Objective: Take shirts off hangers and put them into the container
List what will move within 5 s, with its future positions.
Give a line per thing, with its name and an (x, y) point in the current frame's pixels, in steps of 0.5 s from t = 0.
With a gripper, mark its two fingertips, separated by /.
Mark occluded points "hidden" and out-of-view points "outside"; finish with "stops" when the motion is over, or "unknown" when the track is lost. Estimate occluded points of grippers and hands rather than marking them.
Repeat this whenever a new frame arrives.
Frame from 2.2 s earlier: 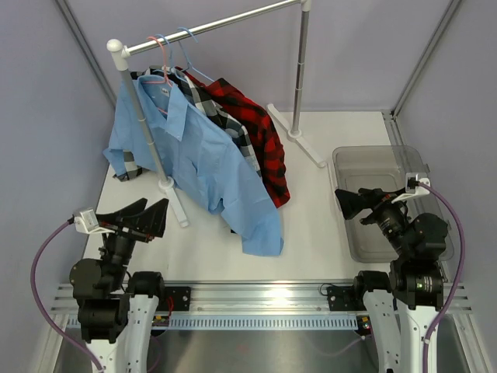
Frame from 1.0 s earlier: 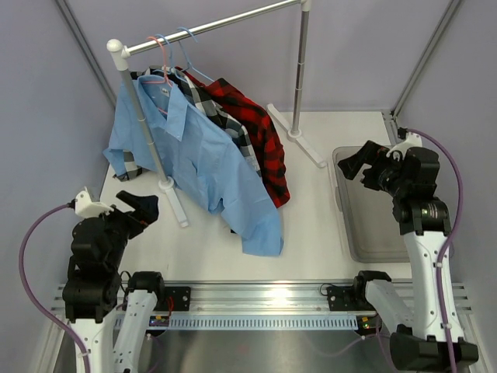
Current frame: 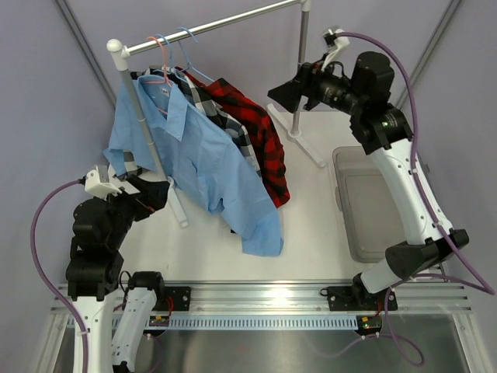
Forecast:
red and black plaid shirt: (239, 134) (241, 133) (240, 132) (238, 127) (242, 127) (261, 144) (282, 165) (292, 189) (293, 198) stops
blue wire hanger: (194, 84) (196, 83) (193, 82) (190, 74) (203, 79) (242, 99) (271, 122) (280, 151) (280, 160) (280, 158) (278, 152)
robot's left gripper: (145, 193)/(167, 182) (153, 187)/(174, 180) (156, 186)/(177, 180) (160, 186)/(180, 182) (169, 183)/(188, 185) (179, 158)/(196, 162) (241, 105)/(265, 118) (260, 109)/(284, 123) (270, 120)/(284, 127) (281, 123)/(281, 123) (281, 118)/(281, 118)
robot's right gripper: (270, 93)/(286, 85) (256, 106)/(268, 97) (248, 107)/(248, 107) (242, 97)/(242, 97) (240, 92)/(240, 92) (277, 132)/(277, 132) (315, 143)/(315, 143) (321, 192)/(321, 192) (326, 200)/(326, 200) (327, 208)/(337, 199) (323, 218)/(334, 209)

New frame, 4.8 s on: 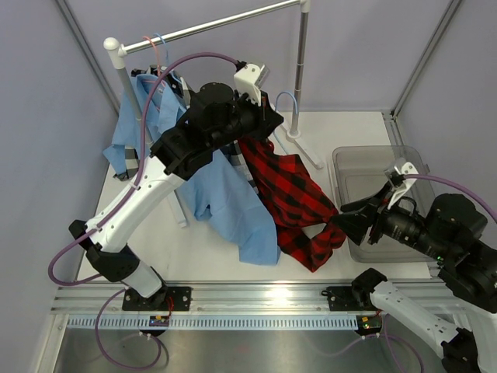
red and black plaid shirt: (290, 197) (290, 197) (289, 190) (293, 182) (296, 181) (292, 184) (290, 159) (333, 125) (395, 126) (415, 147) (424, 177)
blue wire hanger: (278, 153) (276, 151) (276, 139) (279, 128) (286, 128) (288, 126) (268, 159) (262, 179) (270, 179) (273, 179) (268, 196)
robot's left gripper: (281, 117)/(282, 117) (280, 115)/(281, 115) (279, 105)/(279, 105) (287, 92)/(287, 92) (293, 86)/(294, 86) (281, 70)/(281, 70) (283, 109)/(283, 109) (263, 136)/(263, 137) (274, 144)/(275, 144) (271, 149)/(271, 150) (274, 160)/(275, 160)
robot's right gripper: (330, 216)/(340, 206) (324, 217)/(327, 215) (336, 226)/(336, 226) (331, 246)/(331, 246) (318, 242)/(318, 242) (336, 248)/(336, 248) (294, 151)/(294, 151) (378, 10)/(378, 10) outside outside outside

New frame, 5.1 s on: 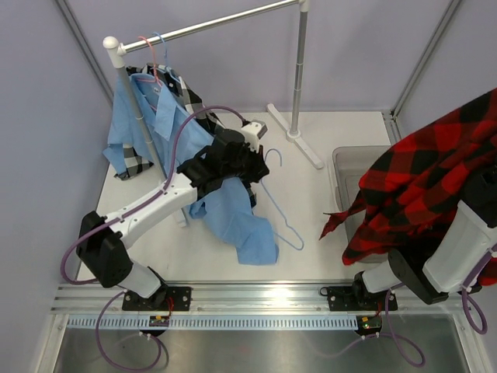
red and black plaid shirt: (426, 186) (426, 183) (412, 173) (399, 175) (388, 198) (383, 208) stops
blue wire hanger: (266, 202) (260, 214) (263, 207) (267, 198) (276, 182) (284, 172) (288, 168) (289, 166) (289, 165) (289, 147) (280, 126)
robot's left gripper: (268, 171)/(268, 171) (261, 183)/(261, 183) (262, 178)/(262, 178) (265, 169)/(265, 169) (275, 155)/(275, 155) (293, 140)/(293, 140) (293, 137)/(294, 137) (294, 133)/(294, 134) (293, 133)/(294, 133) (290, 132)/(306, 138) (269, 174)/(281, 183)
robot's right gripper: outside outside outside (437, 125)/(437, 125) (385, 171)/(390, 178) (327, 147)/(341, 150) (316, 207)/(324, 208) (317, 218)/(322, 219) (316, 213)/(316, 213) (330, 217)/(330, 217) (309, 173)/(309, 173)

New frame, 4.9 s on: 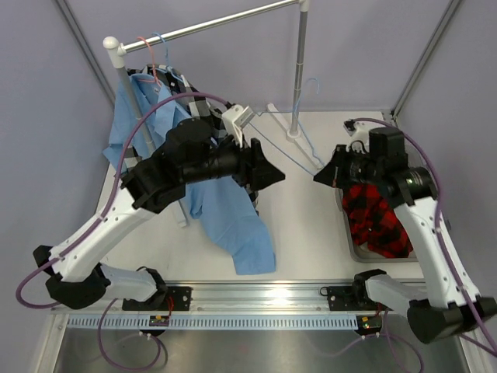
blue wire hanger: (290, 131) (217, 90) (212, 38) (233, 47) (249, 50) (260, 48) (271, 48) (279, 53) (272, 55) (280, 54) (272, 55)
robot's left gripper: (272, 166)/(284, 174) (248, 204)/(261, 212) (247, 209)/(259, 216) (248, 210)/(261, 217) (252, 214)/(265, 221) (254, 214)/(267, 222) (255, 213)/(268, 221) (237, 184)/(253, 192) (152, 153)/(176, 153) (147, 175)/(170, 174) (147, 176)/(171, 175)
robot's right gripper: (316, 178)/(316, 178) (256, 135)/(256, 135) (249, 90)/(249, 90) (266, 111)/(266, 111) (281, 94)/(281, 94) (287, 97)/(287, 97) (295, 108)/(295, 108) (286, 112)/(303, 108) (245, 116)/(257, 107) (229, 122)/(239, 115) (225, 125)/(228, 122)

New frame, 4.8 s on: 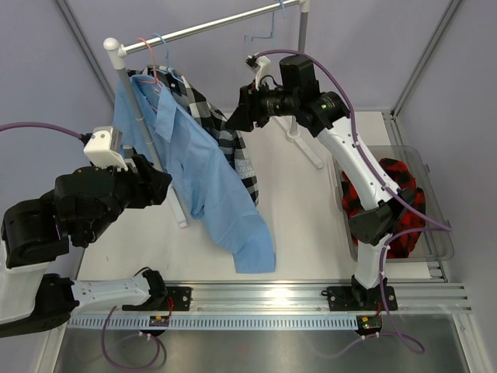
blue wire hanger: (270, 54) (277, 55) (282, 56) (279, 55) (273, 52) (279, 53) (277, 54) (274, 54) (278, 56) (276, 56) (281, 56)
black and white checked shirt: (197, 138) (196, 137) (204, 136) (213, 136) (224, 135) (238, 136) (251, 145) (266, 161) (272, 174) stops
blue wire hanger: (171, 87) (167, 86) (169, 85) (176, 81) (189, 76) (197, 76) (210, 80) (229, 100) (235, 115) (239, 119) (241, 123)
robot's left gripper: (147, 176)/(170, 175) (150, 179)/(174, 178) (158, 179)/(181, 179) (178, 173)/(202, 176) (190, 163)/(213, 167) (199, 149)/(224, 155) (198, 131)/(224, 136) (219, 97)/(239, 99) (224, 91)/(244, 93) (219, 88)/(238, 89) (229, 86)/(240, 86)
robot's right gripper: (226, 126)/(234, 120) (218, 126)/(218, 126) (224, 123)/(224, 123) (234, 112)/(234, 112) (247, 103)/(247, 103) (260, 100)/(260, 100) (275, 101)/(275, 101) (303, 123)/(303, 123) (303, 136)/(303, 136) (309, 142)/(309, 142) (312, 145)/(312, 145)

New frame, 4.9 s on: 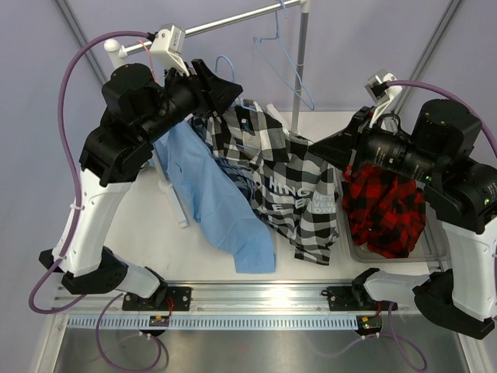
black and white checked shirt: (272, 177) (273, 178) (273, 178) (273, 179) (272, 180) (272, 180) (285, 178) (302, 183) (312, 191) (305, 190) (289, 183)
blue wire hanger: (241, 123) (242, 124) (244, 126) (243, 127) (241, 128) (241, 129) (253, 125) (269, 120) (275, 114) (256, 124) (232, 163)
robot's left gripper: (227, 85)/(240, 86) (239, 87)/(239, 87) (239, 89)/(239, 89) (238, 90)/(238, 90) (233, 90)/(233, 90) (233, 90)/(233, 90) (232, 88)/(232, 88) (244, 81)/(244, 81) (245, 82)/(245, 82) (241, 60)/(241, 60) (209, 95)/(209, 95)
robot's right gripper: (312, 145)/(312, 145) (312, 145)/(312, 145) (311, 158)/(324, 144) (321, 174)/(338, 161) (326, 165)/(329, 163) (330, 167)/(330, 167) (356, 172)/(356, 172) (406, 184)/(406, 184) (412, 225)/(412, 225) (344, 177)/(344, 177) (332, 65)/(332, 65)

